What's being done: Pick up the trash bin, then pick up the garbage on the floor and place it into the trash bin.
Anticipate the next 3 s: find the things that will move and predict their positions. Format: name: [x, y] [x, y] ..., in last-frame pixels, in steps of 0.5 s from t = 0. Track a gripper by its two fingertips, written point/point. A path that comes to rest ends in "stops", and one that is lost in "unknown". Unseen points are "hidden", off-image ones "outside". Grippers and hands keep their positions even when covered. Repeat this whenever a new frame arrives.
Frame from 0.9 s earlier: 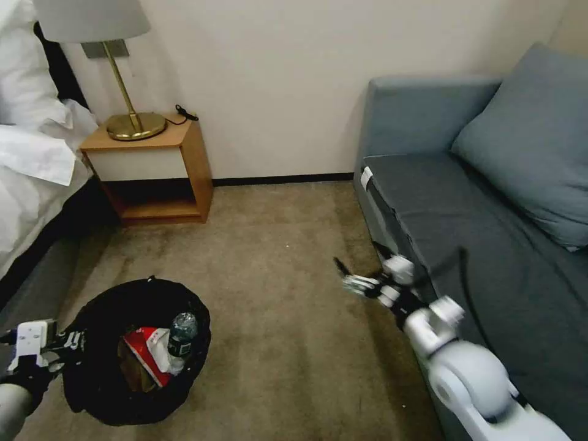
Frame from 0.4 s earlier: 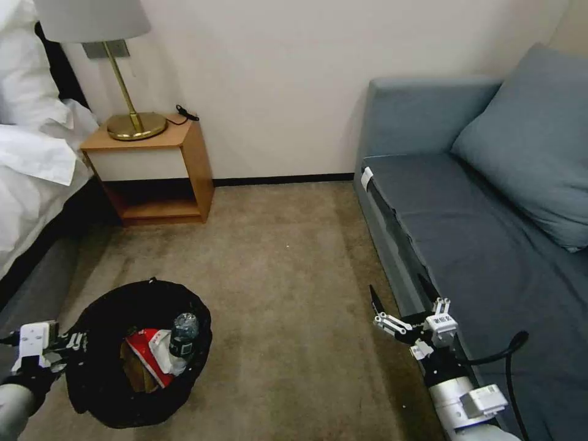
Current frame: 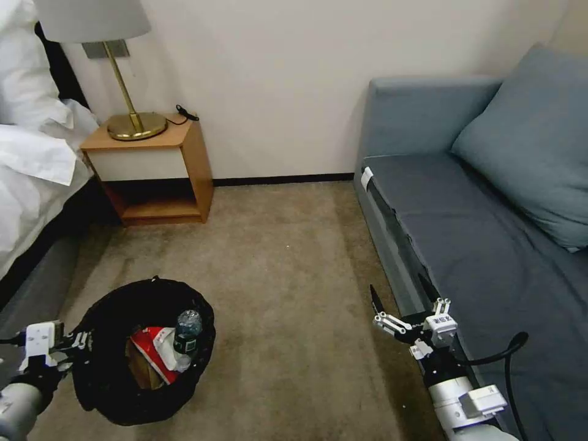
trash bin with black liner: [143, 351] [122, 366] [108, 374] [99, 376] [90, 379] stops
robot's left gripper: [94, 319]/[97, 318] [89, 339]/[92, 338] [46, 367]/[48, 365] [14, 376]/[39, 361] outside/[50, 312] [82, 283]/[140, 283] [105, 287]/[160, 289]

